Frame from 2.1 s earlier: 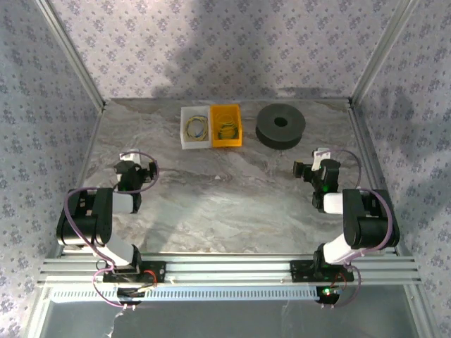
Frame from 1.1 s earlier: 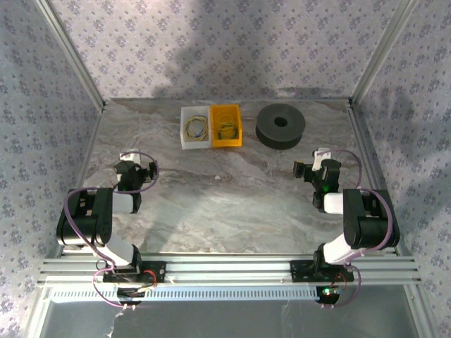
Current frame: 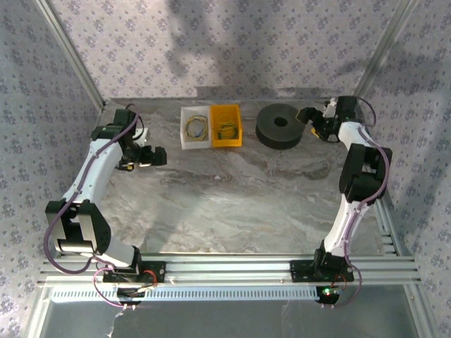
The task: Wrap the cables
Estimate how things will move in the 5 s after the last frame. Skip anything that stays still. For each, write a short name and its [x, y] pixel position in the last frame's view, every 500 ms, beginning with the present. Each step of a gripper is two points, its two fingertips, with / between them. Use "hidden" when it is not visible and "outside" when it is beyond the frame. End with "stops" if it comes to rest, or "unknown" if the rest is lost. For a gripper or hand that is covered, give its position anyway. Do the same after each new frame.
dark gray spool: [280, 126] [280, 124] [280, 127] [265, 152] [221, 189] [219, 187] stops
robot's left gripper: [137, 165]/[162, 162] [136, 171]/[161, 168] [135, 171]/[160, 169] [134, 172]/[160, 170] stops
robot's right gripper: [298, 117]/[311, 129] [292, 125]/[296, 130] [297, 118]/[298, 118] [271, 147]/[271, 147] [232, 178]/[232, 178] [233, 174]/[233, 174] [232, 174]/[233, 174] [235, 168]/[251, 169] [226, 121]/[244, 118] [218, 115]/[234, 113] [215, 110]/[230, 109]

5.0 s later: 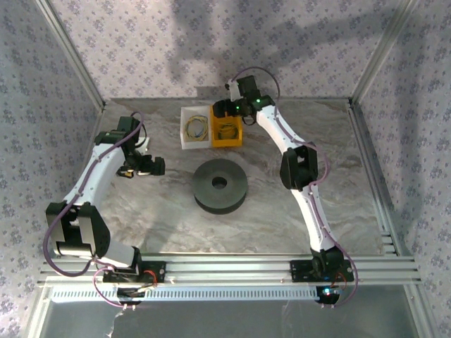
yellow cable: [225, 123] [225, 123] [226, 123] [226, 123] [226, 123] [225, 120] [225, 117] [225, 112] [209, 111] [204, 113] [202, 114]
robot's left gripper: [133, 173]/[159, 173] [133, 173]/[159, 173] [133, 173]/[159, 173] [133, 174]/[159, 174] [133, 175]/[158, 175] [132, 175]/[158, 175] [136, 171]/[161, 171] [162, 141]/[181, 142] [184, 136]/[194, 138] [185, 128]/[193, 132] [185, 130]/[192, 134]
robot's right gripper: [215, 111]/[230, 109] [215, 111]/[230, 109] [215, 113]/[225, 112] [218, 109]/[222, 109] [220, 114]/[221, 114] [216, 102]/[216, 102] [214, 101]/[214, 101] [224, 91]/[224, 91] [213, 89]/[213, 89] [209, 91]/[209, 91] [206, 91]/[206, 91]

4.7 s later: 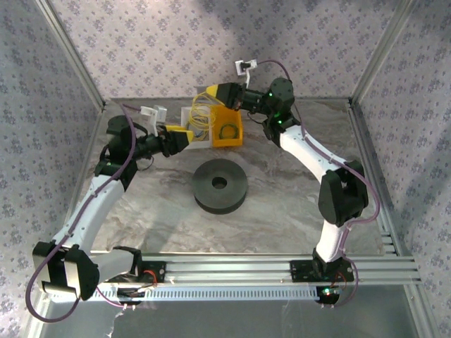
yellow cable: [202, 113] [202, 114] [198, 116] [194, 117] [199, 116] [235, 114] [270, 113] [276, 110] [244, 106] [227, 105] [224, 106]
robot's left gripper: [186, 130]/[193, 134] [185, 131]/[192, 135] [185, 128]/[191, 132] [180, 124]/[185, 127] [180, 123]/[182, 123] [178, 122]/[178, 122] [145, 125]/[146, 125] [144, 130]/[148, 129] [187, 124]/[199, 125] [207, 120]/[216, 119] [211, 118]/[218, 117]
robot's right gripper: [207, 90]/[207, 90] [205, 92]/[205, 92] [202, 94]/[202, 94] [198, 100]/[198, 100] [197, 100]/[197, 100] [199, 101]/[199, 101] [268, 85]/[268, 85] [287, 91]/[287, 91] [250, 85]/[250, 85] [240, 84]/[240, 84] [236, 83]/[236, 83]

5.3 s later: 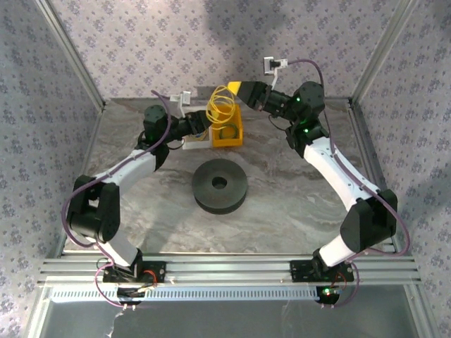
yellow cable: [221, 106] [222, 107] [219, 111] [211, 125] [202, 132] [192, 128] [193, 131] [215, 158] [216, 156] [224, 134] [227, 145]
robot's left gripper: [213, 115]/[218, 114] [213, 115]/[213, 115] [134, 120]/[134, 119] [98, 130]/[98, 130] [62, 129]/[62, 128] [40, 119]/[40, 119] [37, 118]/[37, 117] [114, 120]/[114, 119] [126, 109]/[126, 109] [121, 94]/[121, 94] [120, 94]/[120, 94]
robot's right gripper: [230, 85]/[230, 85] [238, 83]/[238, 83] [304, 91]/[304, 91] [340, 127]/[340, 127] [354, 138]/[354, 138] [353, 140]/[353, 140] [353, 141]/[353, 142] [327, 132]/[327, 132] [310, 124]/[311, 125] [310, 114]/[327, 122] [237, 110]/[253, 99]

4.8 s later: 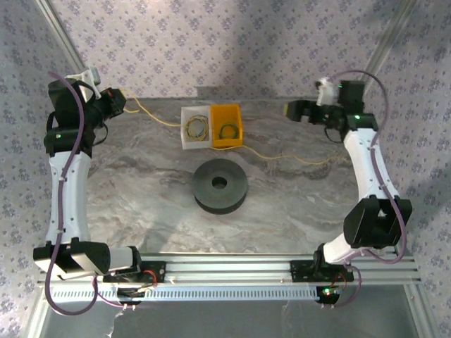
yellow cable: [228, 144] [225, 146] [226, 147] [222, 150] [215, 155] [226, 150] [239, 134] [238, 138] [238, 147] [238, 149] [244, 150]
robot's left gripper: [121, 94]/[122, 94] [119, 96]/[120, 96] [122, 100]/[122, 99] [121, 101]/[122, 100] [118, 120]/[119, 120] [111, 134]/[129, 129] [126, 164]/[144, 157] [163, 180]/[178, 175] [185, 184]/[198, 179] [196, 178]/[203, 175] [199, 171]/[201, 170]
robot's right gripper: [286, 109]/[306, 111] [169, 120]/[178, 103] [154, 129]/[160, 116] [158, 125]/[158, 125] [160, 118]/[160, 118] [168, 117]/[168, 116] [182, 84]/[183, 83] [167, 100]/[167, 99] [171, 120]/[171, 119] [170, 125]/[170, 124] [175, 124]/[175, 124]

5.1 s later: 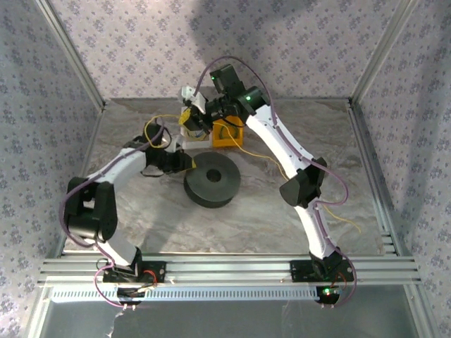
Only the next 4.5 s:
dark gray spool: [212, 180] [165, 168] [151, 167] [150, 166] [149, 165] [149, 165] [149, 166] stops
yellow cable: [247, 150] [247, 147] [247, 146] [247, 147] [244, 153] [237, 167] stops
robot's left gripper: [191, 167]/[193, 166] [161, 155]/[162, 155] [156, 152]/[157, 152] [137, 144]/[151, 145] [97, 153]/[118, 150] [109, 169]/[129, 164] [115, 165]/[134, 159] [121, 155]/[137, 150] [128, 160]/[139, 155] [133, 157]/[136, 156]
robot's right gripper: [180, 125]/[180, 124] [182, 116]/[182, 115] [183, 115]/[183, 114] [184, 115]/[184, 114] [178, 121]/[179, 120] [172, 143]/[173, 142] stops

